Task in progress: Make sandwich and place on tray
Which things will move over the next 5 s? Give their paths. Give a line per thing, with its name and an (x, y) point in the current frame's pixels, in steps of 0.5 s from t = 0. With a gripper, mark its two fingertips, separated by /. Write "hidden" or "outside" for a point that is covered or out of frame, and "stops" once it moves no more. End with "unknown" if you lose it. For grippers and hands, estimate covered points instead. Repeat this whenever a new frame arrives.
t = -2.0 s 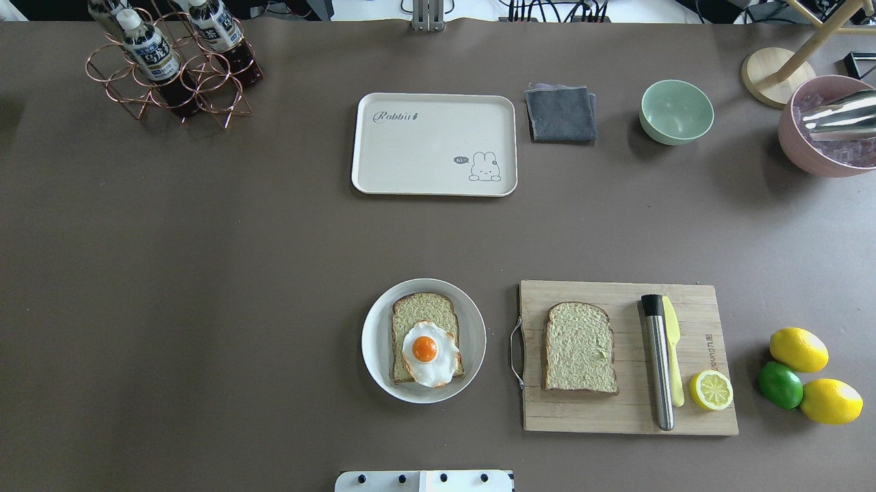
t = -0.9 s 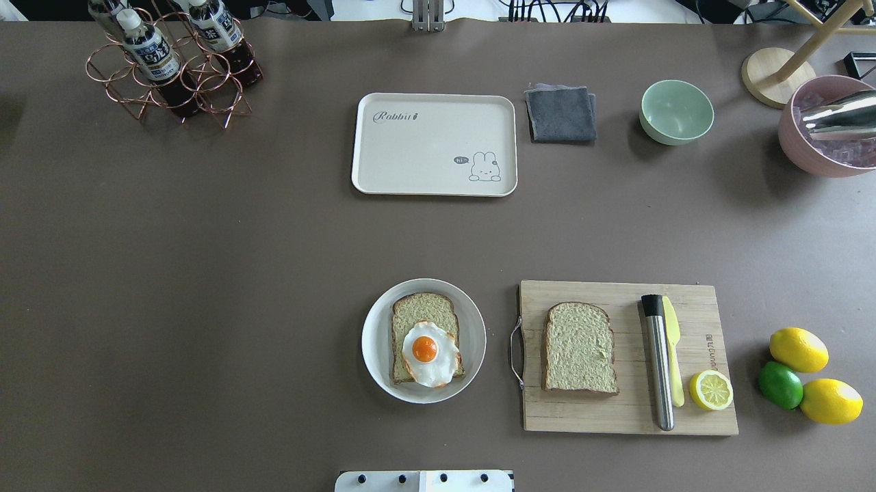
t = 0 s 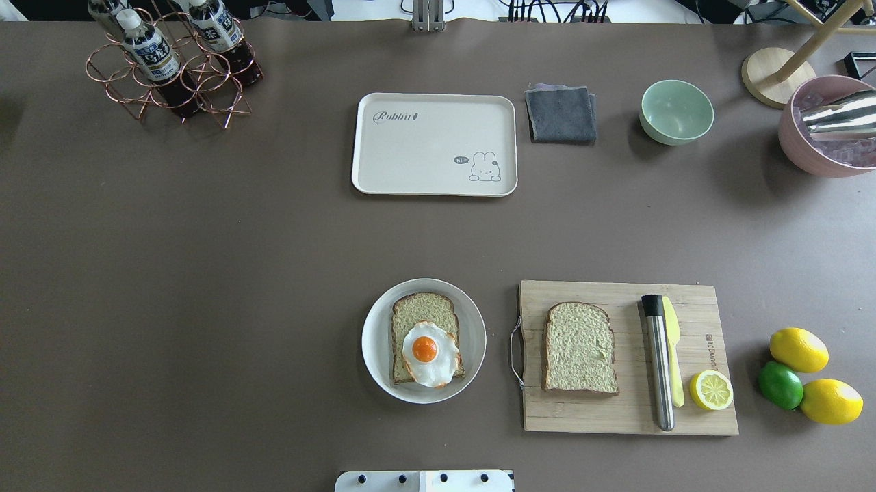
robot's left gripper: outside outside (44, 142)/(86, 154) (155, 176)/(200, 182) (216, 189)/(263, 187) (228, 195)/(275, 193) stops
robot's right gripper: outside (864, 129)/outside (800, 147)/(850, 144) (730, 169)/(782, 171) (672, 205)/(718, 209) (620, 256)/(666, 257) (580, 297)/(626, 298) (580, 326)/(625, 325) (578, 342)/(622, 339) (588, 349)/(621, 346) (589, 354)/(617, 351)

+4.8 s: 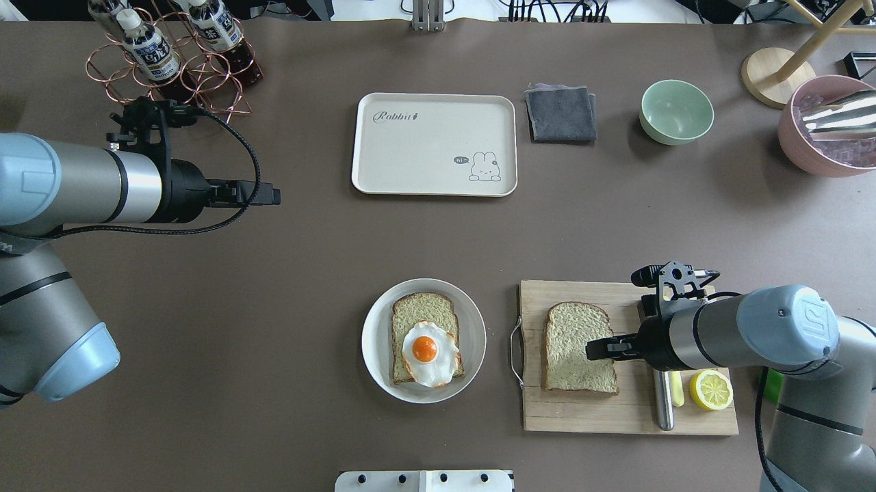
plain bread slice: (580, 348) (577, 348) (571, 346) (569, 329) (526, 332) (471, 341) (435, 346) (428, 337) stops
robot's right gripper: (588, 352)/(620, 350) (594, 353)/(607, 352) (591, 350)/(596, 350) (598, 328)/(601, 328) (555, 315)/(558, 316) (499, 341)/(503, 342) (458, 352)/(461, 352) (455, 338)/(458, 339) (447, 338)/(451, 338) (445, 337)/(451, 338) (436, 312)/(472, 319)

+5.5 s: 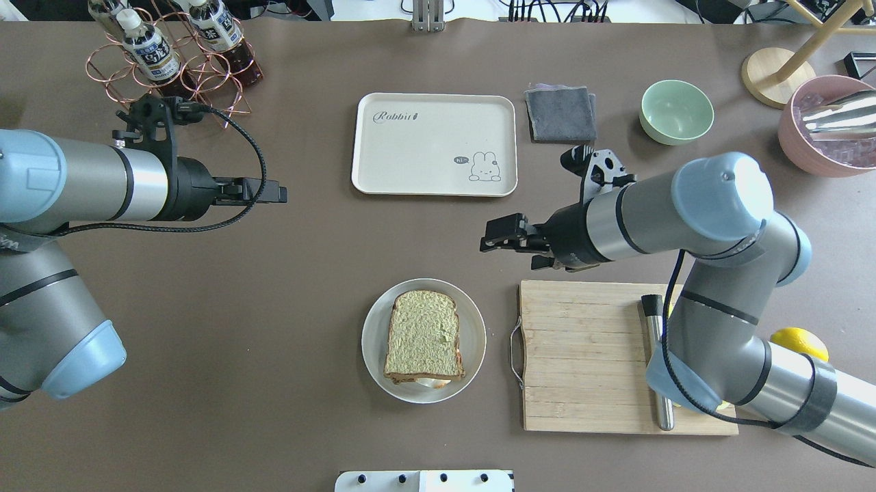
robot's left gripper: (236, 196)/(284, 195) (282, 231)/(330, 223) (329, 285)/(375, 281) (343, 306)/(373, 304) (360, 339)/(383, 338) (358, 343)/(381, 342) (355, 344)/(378, 343) (356, 347)/(379, 346) (368, 349)/(373, 348) (371, 348)/(373, 348) (375, 344)/(376, 344)
robot's right gripper: (482, 248)/(528, 264) (577, 183)/(627, 198) (714, 174)/(768, 171) (818, 181)/(868, 172) (837, 177)/outside (840, 173)/outside (840, 170)/outside (843, 167)/outside (845, 166)/outside (850, 166)/outside (852, 166)/outside

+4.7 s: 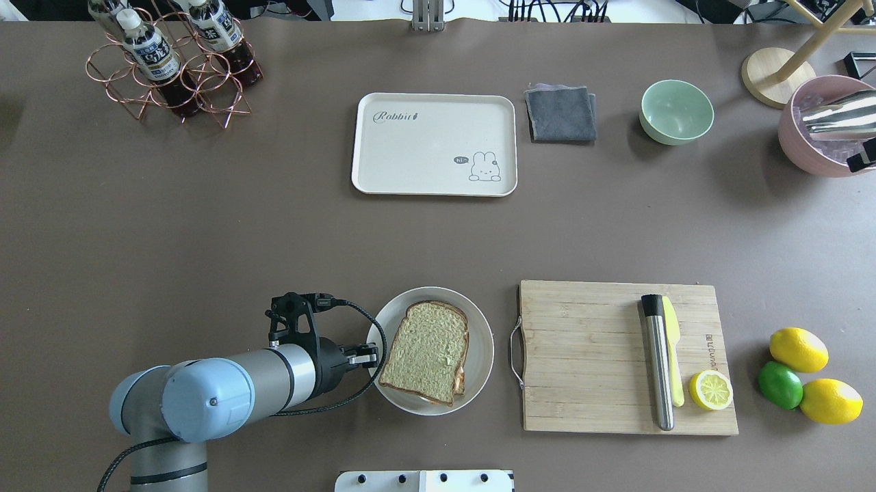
plain bread slice: (426, 351) (429, 346) (433, 309) (450, 242) (440, 187) (444, 147) (448, 131) (443, 131) (437, 131) stops
white round plate: (430, 351) (434, 346) (437, 309) (451, 244) (440, 189) (441, 148) (444, 133) (438, 133) (433, 133) stops
plain bread slice: (433, 348) (436, 343) (440, 308) (453, 244) (444, 191) (447, 151) (450, 135) (444, 135) (438, 135) stops
fried egg: (434, 368) (438, 363) (443, 325) (462, 256) (455, 199) (456, 158) (458, 142) (452, 141) (446, 141) stops
robot's left gripper: (373, 347)/(374, 347) (375, 342)/(376, 342) (375, 315)/(377, 315) (391, 267)/(393, 266) (385, 223)/(386, 222) (395, 179)/(396, 178) (398, 162)/(399, 161) (392, 159)/(393, 158) (390, 162)/(391, 161) (391, 165)/(393, 163) (384, 169)/(398, 158)

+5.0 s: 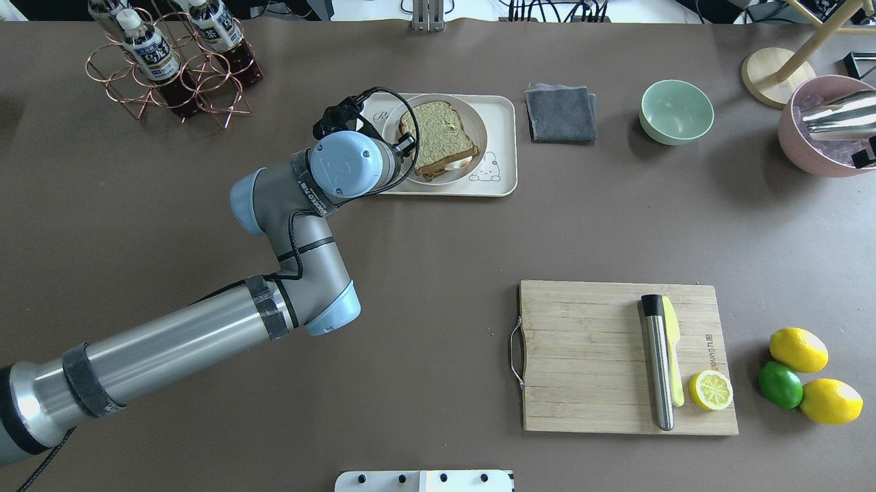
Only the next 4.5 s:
robot's left gripper: (384, 169)/(398, 159) (380, 146)/(395, 134) (355, 143)/(393, 118) (312, 129)/(359, 107) (286, 123)/(334, 101) (233, 137)/(281, 117) (103, 119)/(155, 113) outside outside outside
robot's right gripper: (857, 162)/outside (858, 160)/outside (866, 157)/outside outside outside outside outside outside outside outside

